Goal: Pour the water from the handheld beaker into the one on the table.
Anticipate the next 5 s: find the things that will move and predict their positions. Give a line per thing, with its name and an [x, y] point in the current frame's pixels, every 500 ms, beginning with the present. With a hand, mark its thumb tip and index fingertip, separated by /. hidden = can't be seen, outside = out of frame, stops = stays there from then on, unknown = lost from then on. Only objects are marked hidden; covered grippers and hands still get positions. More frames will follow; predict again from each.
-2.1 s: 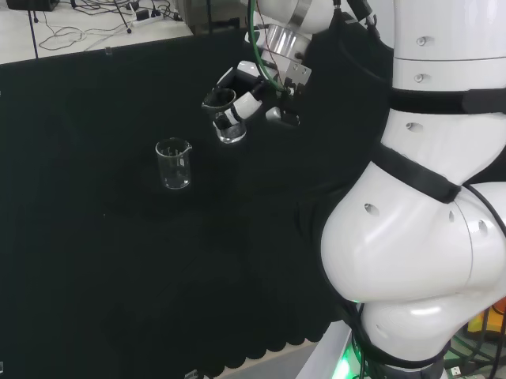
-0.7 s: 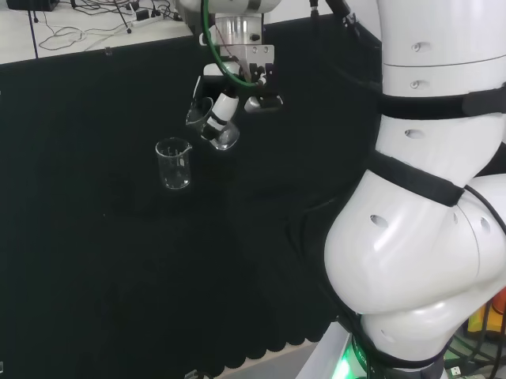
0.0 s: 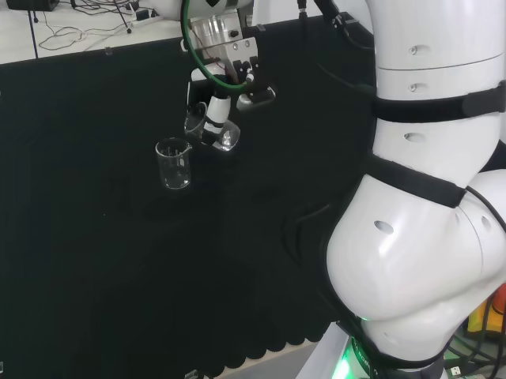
clear glass beaker: [212, 127] [209, 128] [205, 128] [203, 129] [201, 129] [200, 129] [199, 128] stops
black and white robot hand: [207, 140]/[193, 118] [204, 141]/[189, 120] [201, 142]/[186, 122] [199, 144]/[184, 124] [197, 144]/[182, 125] [195, 144]/[180, 125] [194, 144]/[179, 125] [192, 144]/[178, 125] stops

